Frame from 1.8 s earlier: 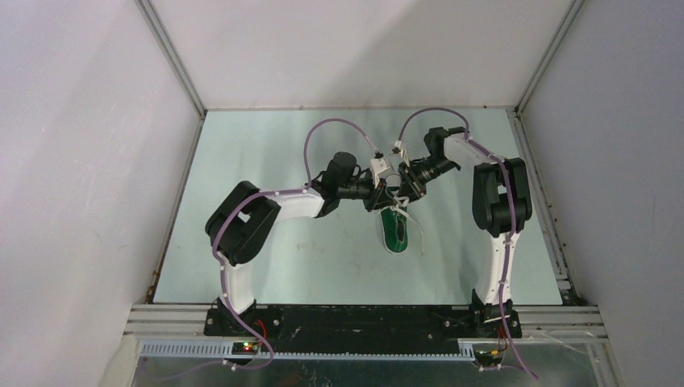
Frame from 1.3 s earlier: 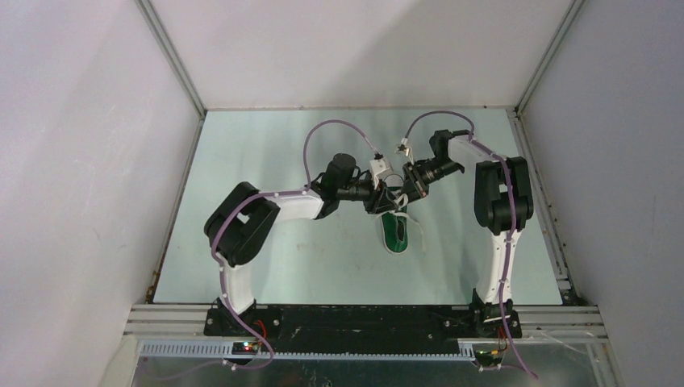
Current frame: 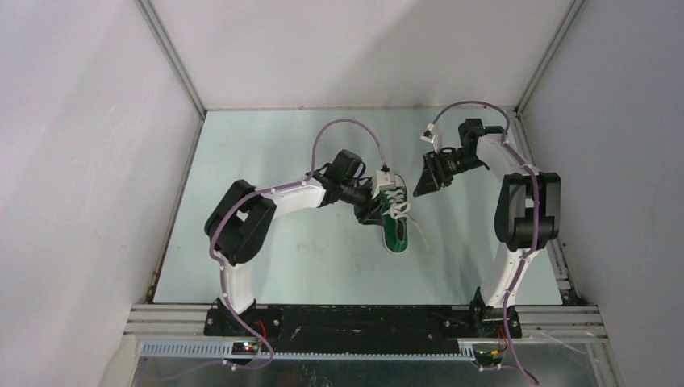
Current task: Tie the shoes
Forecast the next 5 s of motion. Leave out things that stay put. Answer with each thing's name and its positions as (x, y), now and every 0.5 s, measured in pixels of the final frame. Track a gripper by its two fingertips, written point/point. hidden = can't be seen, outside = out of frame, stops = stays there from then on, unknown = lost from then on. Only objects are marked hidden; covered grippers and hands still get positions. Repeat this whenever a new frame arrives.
robot's left gripper: (384, 211)/(386, 224) (392, 203)/(394, 218) (394, 200)/(396, 214) (396, 202)/(396, 216) (396, 207)/(395, 218) (395, 209)/(393, 219) (396, 212)/(393, 219) (396, 210)/(396, 210) (385, 205)/(385, 205) (391, 197)/(391, 197) (391, 200)/(391, 200)
robot's right gripper: (413, 195)/(417, 192) (406, 204)/(412, 202) (403, 208)/(403, 208) (398, 201)/(398, 201) (396, 199)/(396, 199) (397, 198)/(397, 198) (397, 198)/(397, 198) (403, 197)/(403, 197) (405, 192)/(407, 192) (400, 194)/(402, 194) (392, 202)/(393, 201)

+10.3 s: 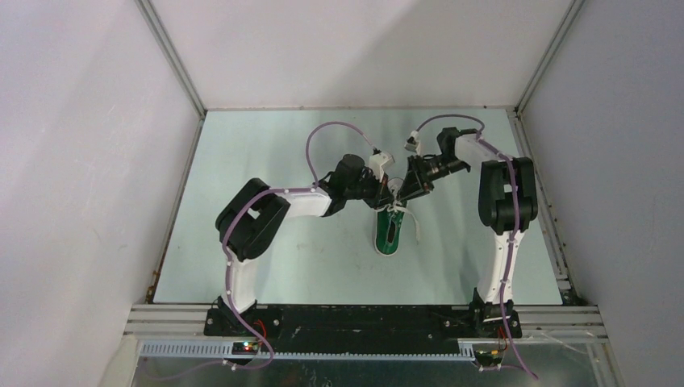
robot's left gripper: (394, 199)/(394, 199) (394, 199)/(394, 199) (394, 200)/(394, 200) (396, 200)/(396, 200) (395, 200)/(395, 200) (394, 200)/(395, 201) (385, 203)/(391, 209) (396, 186)/(400, 195) (396, 204)/(396, 204) (366, 217)/(366, 217) (355, 211)/(355, 211)
robot's right gripper: (397, 198)/(400, 199) (400, 199)/(403, 199) (397, 202)/(399, 202) (395, 202)/(397, 202) (394, 202)/(396, 202) (394, 203)/(394, 203) (395, 204)/(395, 204) (395, 204)/(395, 204) (396, 204)/(396, 204) (407, 210)/(407, 210) (419, 213)/(419, 213)

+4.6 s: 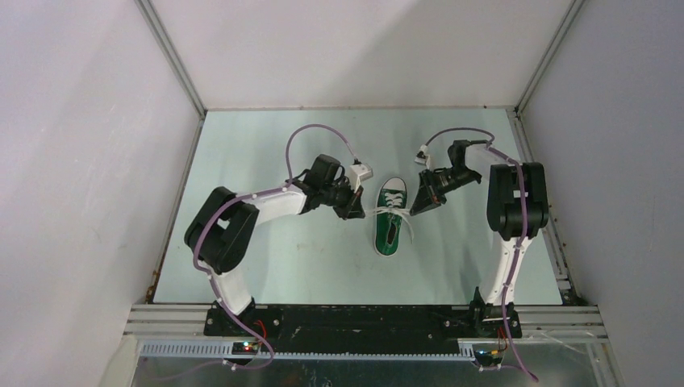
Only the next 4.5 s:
white shoelace: (393, 211) (384, 211) (373, 209) (383, 212) stops
robot's left gripper: (364, 215)/(364, 215) (353, 212)/(353, 212) (341, 217)/(341, 217) (363, 209)/(363, 209) (356, 209)/(356, 209) (358, 210)/(358, 210) (353, 209)/(353, 209) (343, 212)/(343, 212) (339, 215)/(339, 215) (338, 214)/(338, 214)
robot's right gripper: (411, 213)/(411, 213) (422, 213)/(422, 213) (436, 212)/(436, 212) (417, 195)/(429, 198) (374, 192)/(385, 193) (375, 198)/(386, 196) (387, 198)/(387, 198) (409, 216)/(409, 216) stops

